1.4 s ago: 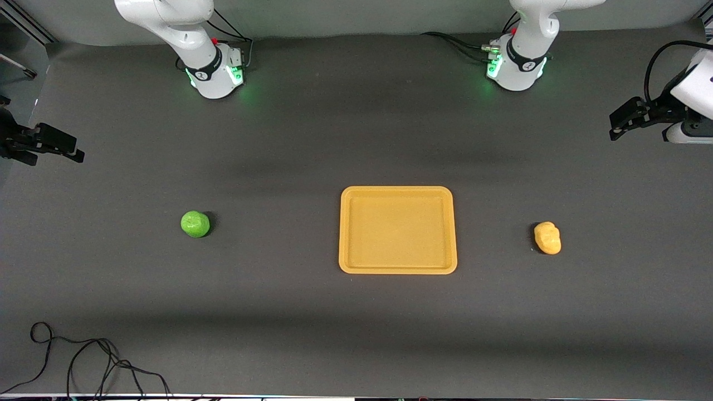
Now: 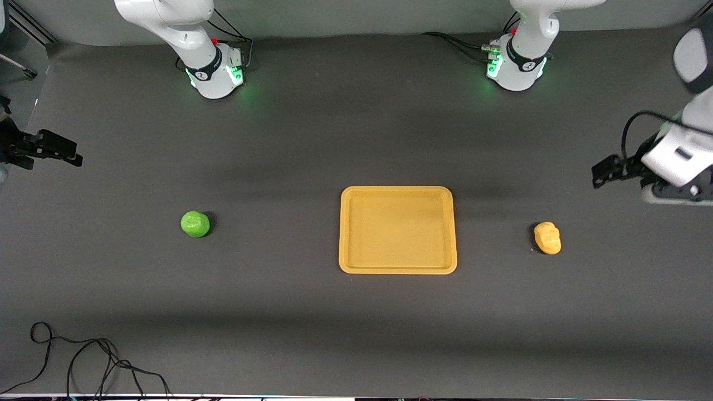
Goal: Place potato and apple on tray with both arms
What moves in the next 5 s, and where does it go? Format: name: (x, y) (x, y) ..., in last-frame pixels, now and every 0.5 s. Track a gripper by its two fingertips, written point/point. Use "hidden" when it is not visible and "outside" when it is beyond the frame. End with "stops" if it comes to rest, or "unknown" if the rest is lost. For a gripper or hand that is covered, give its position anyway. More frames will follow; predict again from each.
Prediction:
green apple: (195, 224) (195, 224) (195, 224) (195, 224) (195, 224) (195, 224) (195, 224) (195, 226) (214, 227) (278, 225) (342, 224)
yellow potato: (547, 237) (547, 237) (547, 237) (547, 237) (549, 238) (512, 223) (463, 216) hidden hidden hidden (437, 227)
robot's left gripper: (596, 186)/(640, 187) (565, 227)/(601, 228) (542, 241)/(574, 242) (536, 239)/(564, 240) (540, 241)/(559, 240) (522, 224)/(545, 222) (453, 213)/(476, 212) (426, 227)/(446, 224) (426, 229)/(447, 226) (423, 231)/(453, 226) (473, 220)/(510, 218)
robot's right gripper: (35, 165)/(79, 163) (53, 182)/(95, 176) (72, 194)/(112, 190) (101, 202)/(137, 200) (119, 204)/(153, 203) (143, 209)/(174, 208) (170, 216)/(198, 215) (185, 223)/(208, 223) (186, 224)/(208, 224) (243, 224)/(268, 223) (327, 223)/(351, 225)

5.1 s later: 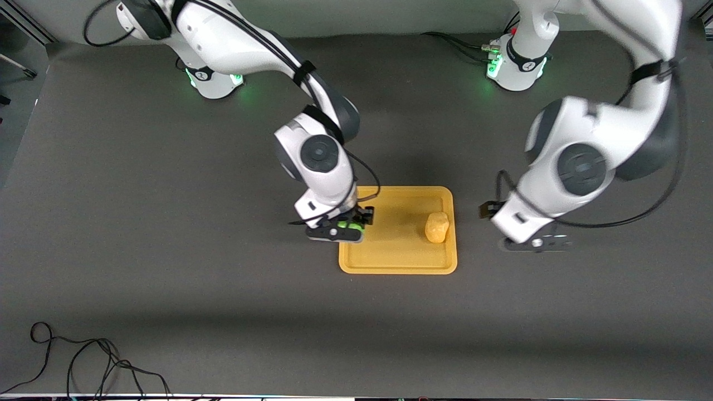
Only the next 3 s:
green apple: (352, 224) (373, 224) (380, 226) stops
robot's left gripper: (489, 216)/(528, 216) (583, 190)/(630, 191) (603, 160)/(652, 161) (596, 167)/(643, 167) stops
robot's right gripper: (337, 224)/(361, 226) (362, 223)/(384, 226) (368, 223)/(390, 227) (352, 230)/(383, 236) (245, 218)/(280, 223) (132, 181)/(170, 187) (78, 150)/(120, 156)

